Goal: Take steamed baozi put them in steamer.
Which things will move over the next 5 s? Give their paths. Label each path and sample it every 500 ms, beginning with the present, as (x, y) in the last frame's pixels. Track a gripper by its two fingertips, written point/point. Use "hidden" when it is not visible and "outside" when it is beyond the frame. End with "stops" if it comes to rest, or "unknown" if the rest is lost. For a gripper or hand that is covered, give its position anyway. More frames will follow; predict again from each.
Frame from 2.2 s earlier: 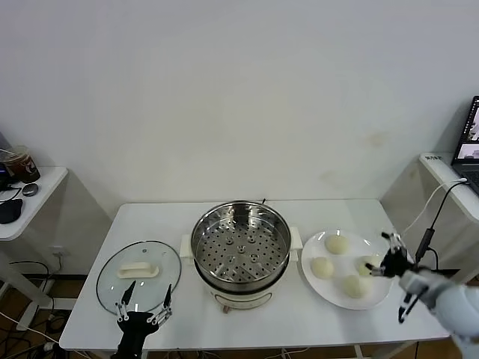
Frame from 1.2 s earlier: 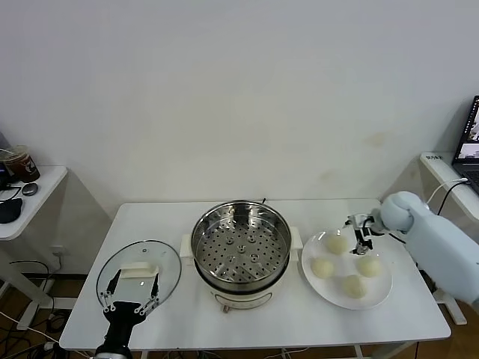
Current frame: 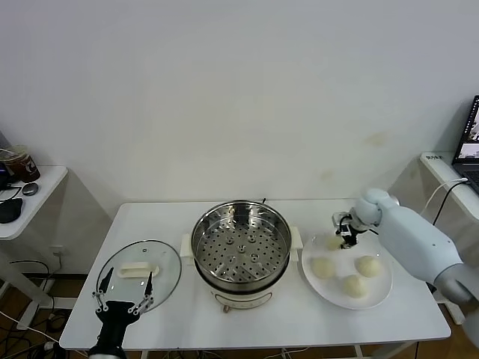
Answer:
white baozi: (335, 242) (321, 210) (276, 194) (242, 211) (240, 216) (239, 221) stops
white baozi: (323, 268) (323, 268) (323, 268) (323, 268) (323, 268) (323, 268) (323, 268) (323, 268) (323, 268) (322, 267) (323, 254)
robot's left gripper: (112, 268)/(150, 272) (108, 262)/(146, 267) (97, 259)/(137, 263) (86, 258)/(127, 260) (83, 260)/(124, 262) (82, 260)/(124, 262) (85, 261)/(125, 264) (81, 261)/(122, 263) (77, 262)/(119, 264) stops
robot's right gripper: (336, 236)/(339, 247) (321, 197)/(326, 209) (257, 191)/(268, 201) (229, 214)/(243, 219) (229, 222)/(244, 224) (224, 215)/(251, 221) (286, 198)/(307, 220) (332, 235)/(344, 261) (330, 248)/(340, 273) (319, 255)/(328, 277) (320, 255)/(326, 270)

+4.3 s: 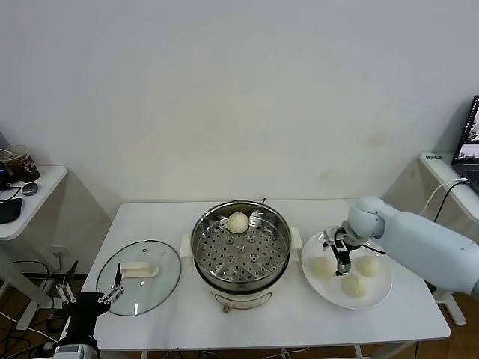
white baozi: (323, 268) (322, 266) (325, 236) (296, 210) (247, 218) (216, 240) (210, 248) stops
robot's left gripper: (76, 261)/(118, 263) (73, 261)/(115, 263) (79, 260)/(121, 262) (85, 255)/(125, 258) (81, 256)/(121, 259) (80, 258)/(120, 260) (77, 258)/(118, 260) (81, 254)/(121, 257) (89, 255)/(128, 258) (88, 258)/(127, 261) (86, 259)/(125, 262)
robot's right gripper: (323, 252)/(332, 276) (319, 258)/(325, 273) (327, 237)/(333, 253) (297, 190)/(302, 208) (240, 211)/(245, 229) (213, 233)/(217, 250) (210, 235)/(214, 258) (250, 210)/(259, 237) (326, 228)/(341, 256) (354, 262)/(367, 290) (359, 271)/(369, 298)

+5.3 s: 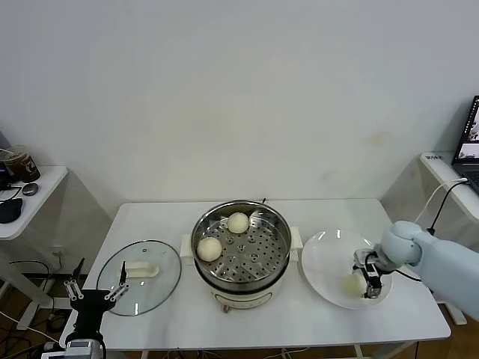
white baozi: (355, 285) (352, 282) (338, 227) (287, 242) (246, 255) (246, 261) (246, 267) stops
robot's left gripper: (83, 259)/(123, 262) (82, 258)/(122, 261) (82, 254)/(122, 258) (77, 255)/(118, 258) (74, 256)/(116, 258) (73, 257)/(115, 259) (74, 253)/(115, 255) (86, 253)/(125, 256) (87, 255)/(127, 258) (83, 255)/(123, 259) (81, 255)/(122, 258)
robot's right gripper: (353, 273)/(361, 297) (351, 274)/(357, 290) (334, 220)/(339, 234) (260, 211)/(273, 224) (237, 256)/(254, 260) (235, 269)/(257, 269) (237, 224)/(266, 234) (319, 204)/(336, 229) (363, 240)/(375, 266) (369, 250)/(379, 275) (365, 258)/(371, 274)

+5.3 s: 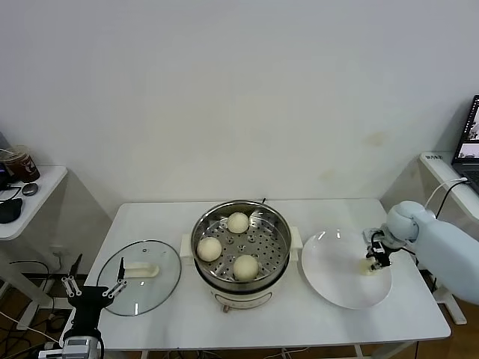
white baozi: (368, 266) (355, 239) (298, 209) (267, 226) (263, 239) stops
robot's left gripper: (81, 255)/(121, 258) (84, 250)/(124, 254) (87, 248)/(126, 252) (83, 249)/(123, 252) (81, 250)/(121, 252) (81, 249)/(121, 252) (87, 247)/(125, 250) (101, 249)/(138, 254) (105, 255)/(134, 269) (133, 262)/(139, 279) (135, 251)/(137, 268)
robot's right gripper: (366, 261)/(369, 270) (359, 230)/(363, 239) (293, 201)/(297, 213) (264, 220)/(267, 232) (263, 231)/(267, 245) (264, 213)/(269, 240) (276, 182)/(266, 211) (312, 175)/(286, 196) (394, 250)/(360, 256) (420, 267)/(382, 267) (424, 275)/(385, 273)

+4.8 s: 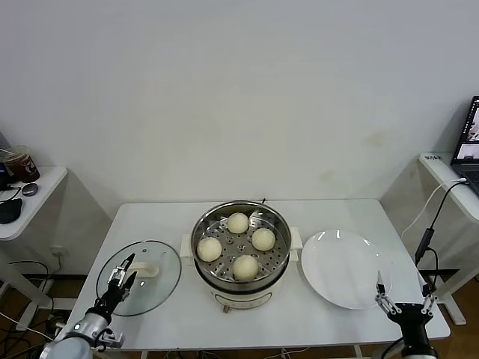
glass lid with white handle: (139, 277) (139, 277) (138, 277) (125, 273) (117, 255) (161, 240) (215, 234) (235, 238) (240, 240) stops
robot's left gripper: (134, 255)/(137, 273) (134, 248)/(135, 263) (132, 255)/(133, 260) (121, 250)/(122, 252) (98, 226)/(100, 228) (145, 210)/(146, 212) (208, 204)/(209, 206) (230, 207)/(230, 210) (234, 211)/(234, 213) (234, 214)/(234, 216) (235, 212)/(236, 217)
robot's right gripper: (423, 273)/(385, 271) (423, 276)/(384, 274) (419, 276)/(381, 275) (405, 276)/(369, 277) (382, 279)/(350, 283) (366, 281)/(335, 285) (363, 282)/(332, 287) (363, 282)/(331, 286) (360, 281)/(329, 286) stops

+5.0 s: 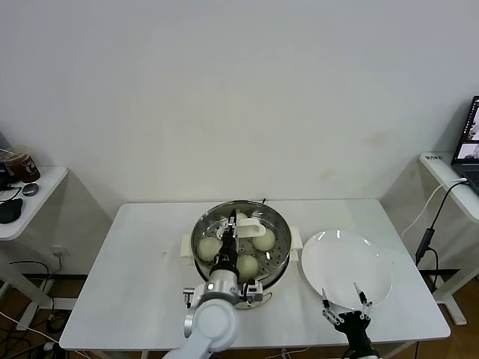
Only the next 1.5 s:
robot's left gripper: (235, 212)/(236, 217) (230, 211)/(237, 229) (180, 245)/(212, 263) (134, 296)/(170, 299)
robot's right gripper: (358, 283)/(327, 287) (358, 283)/(327, 288) (360, 283)/(328, 288) (352, 298)/(321, 303)

